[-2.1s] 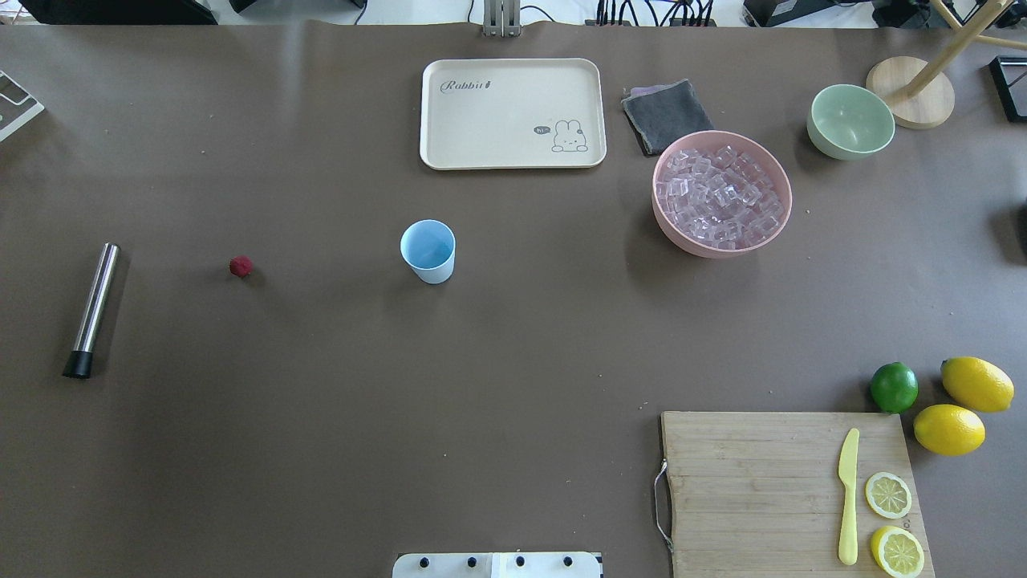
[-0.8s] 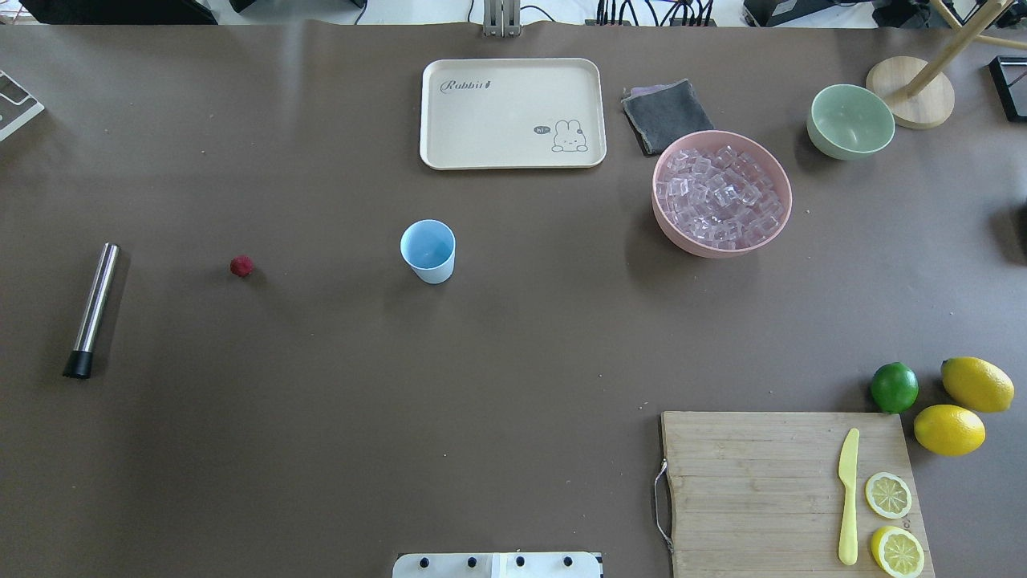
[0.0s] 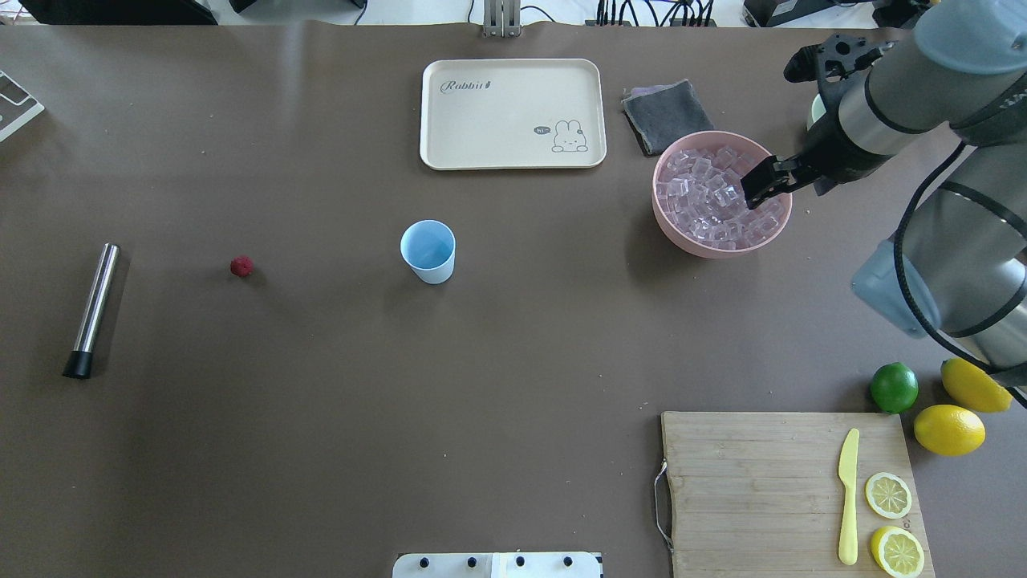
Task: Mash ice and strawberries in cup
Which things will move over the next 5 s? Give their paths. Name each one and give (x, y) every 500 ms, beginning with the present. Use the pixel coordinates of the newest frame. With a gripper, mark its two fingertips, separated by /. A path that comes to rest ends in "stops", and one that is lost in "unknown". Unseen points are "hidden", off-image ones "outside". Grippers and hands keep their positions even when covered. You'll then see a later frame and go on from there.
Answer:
clear ice cube: (700, 226) (700, 226) (700, 226) (700, 226) (700, 226) (691, 221) (655, 200) (618, 178) (515, 180) hidden hidden
robot's right gripper: (752, 201)/(815, 189) (688, 220)/(746, 216) (684, 221)/(733, 222) (682, 217)/(719, 218) (686, 222)/(719, 223) (686, 226)/(709, 227) (686, 209)/(704, 210) (633, 170)/(651, 172) (500, 173)/(519, 176) (426, 201)/(445, 204) (408, 226)/(427, 228)

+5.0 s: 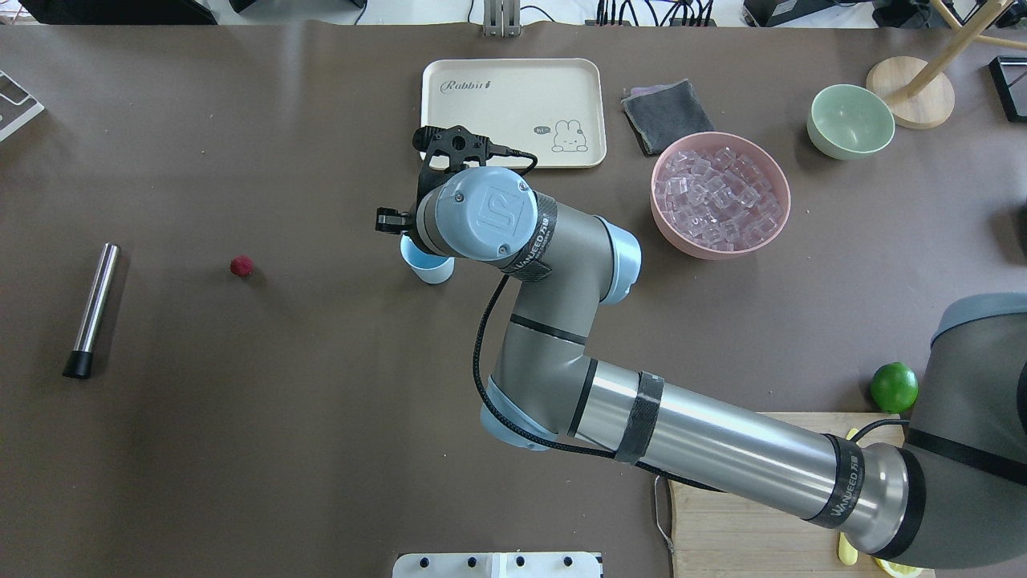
clear ice cube: (706, 189) (706, 189) (706, 189) (706, 189) (706, 189) (706, 189) (706, 189) (706, 189) (698, 190) (646, 192) (595, 194)
robot's right gripper: (408, 226)/(428, 228) (400, 217)/(457, 224) (518, 186)/(576, 186) (669, 168)/(722, 152) (681, 179)/(729, 158) (688, 188)/(728, 167) (695, 189)/(726, 171) (703, 189)/(722, 178) (703, 185)/(720, 175) (699, 165)/(716, 156) (617, 174)/(637, 169)

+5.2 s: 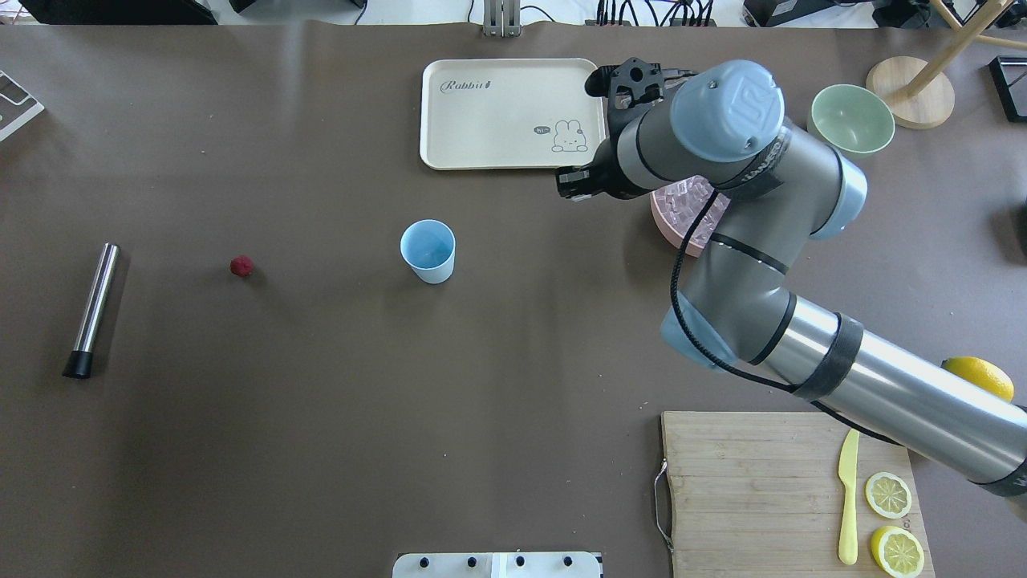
robot's right gripper: (572, 189)/(592, 186) (468, 232)/(490, 233) (411, 233)/(435, 236) (418, 233)/(441, 235) (410, 227)/(445, 230) (443, 208)/(501, 214) (571, 163)/(623, 163) (667, 126)/(714, 127) (689, 125)/(729, 125) (680, 134)/(716, 133) (690, 146)/(726, 146)

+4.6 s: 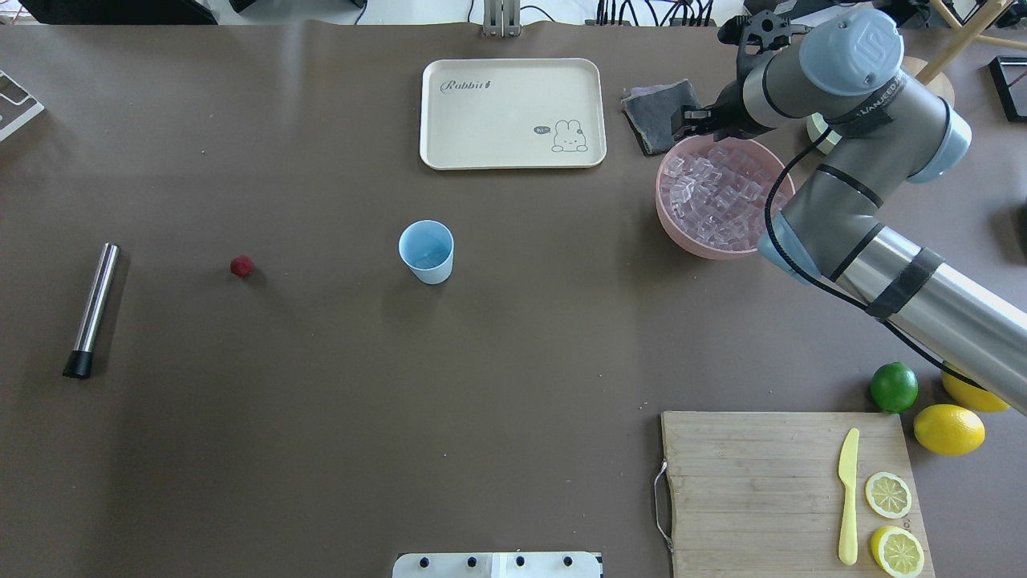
clear ice cube: (706, 170) (706, 171) (706, 172) (706, 172) (705, 172) (704, 172) (704, 172) (704, 172) (704, 171) (704, 170) (671, 164)
robot's right gripper: (677, 135)/(713, 135) (692, 150)/(727, 150) (687, 166)/(716, 166) (686, 176)/(711, 176) (690, 179)/(708, 178) (699, 169)/(705, 169) (704, 161)/(712, 161) (690, 163)/(721, 163) (688, 165)/(720, 165) (697, 165)/(713, 165) (705, 149)/(719, 149)

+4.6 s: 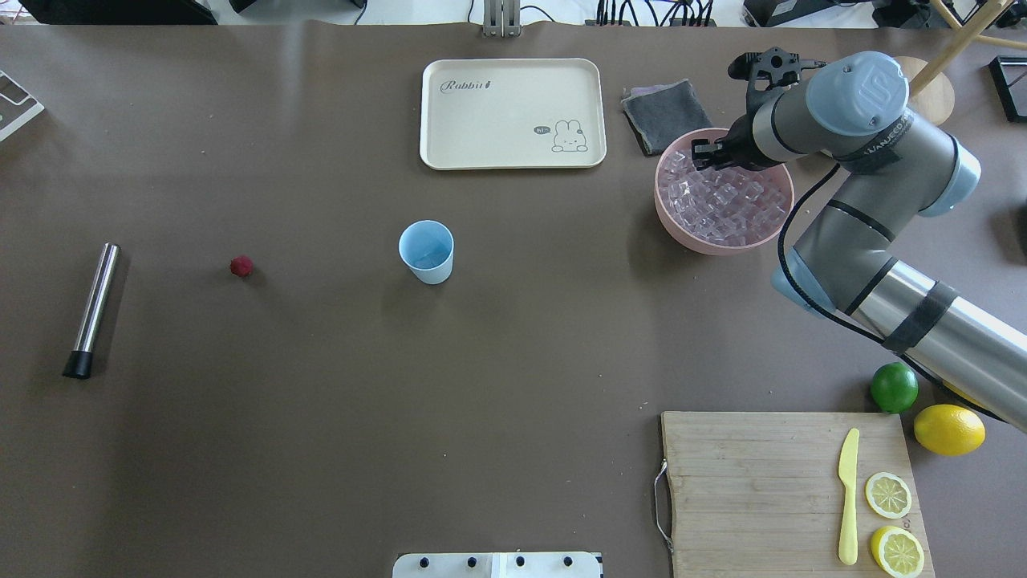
clear ice cube: (704, 170) (661, 162) (613, 156) hidden hidden hidden hidden hidden hidden hidden hidden
robot's right gripper: (699, 163)/(713, 163) (701, 144)/(716, 144) (606, 149)/(622, 153) (455, 222)/(473, 228) (424, 252)/(441, 257) (413, 230)/(430, 236) (417, 228)/(435, 234) (414, 218)/(465, 236) (502, 205)/(557, 218) (566, 205)/(622, 212) (654, 190)/(709, 191)

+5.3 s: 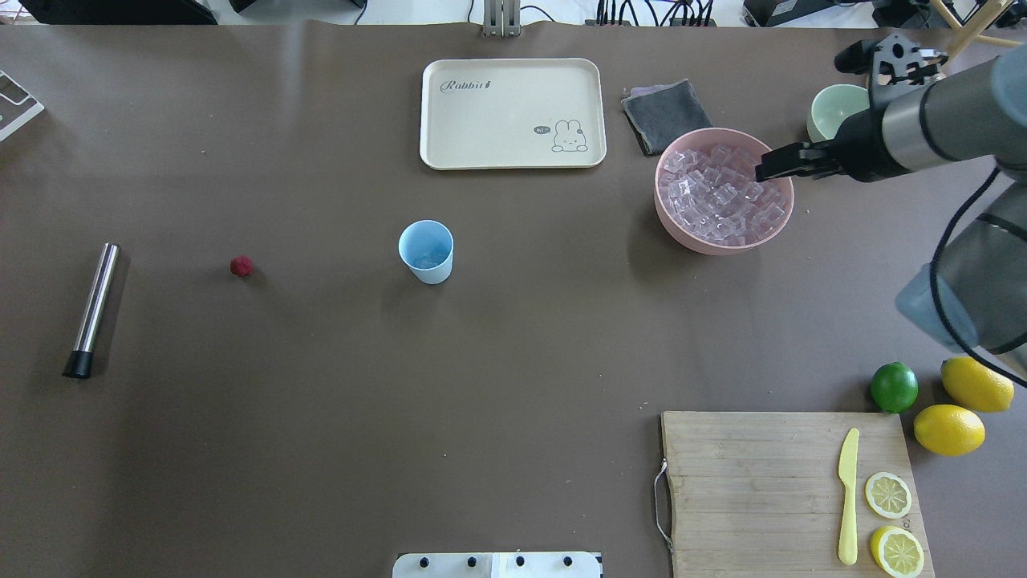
robot's left gripper: outside outside outside outside/(6, 202) (45, 206)/(102, 208) (59, 210)/(116, 210) (75, 213)/(131, 211) (75, 217)/(132, 214) (118, 232)/(174, 228) (167, 251)/(221, 249) (194, 256)/(248, 255)
robot's right gripper: (751, 175)/(803, 173) (985, 175)/outside outside outside stops

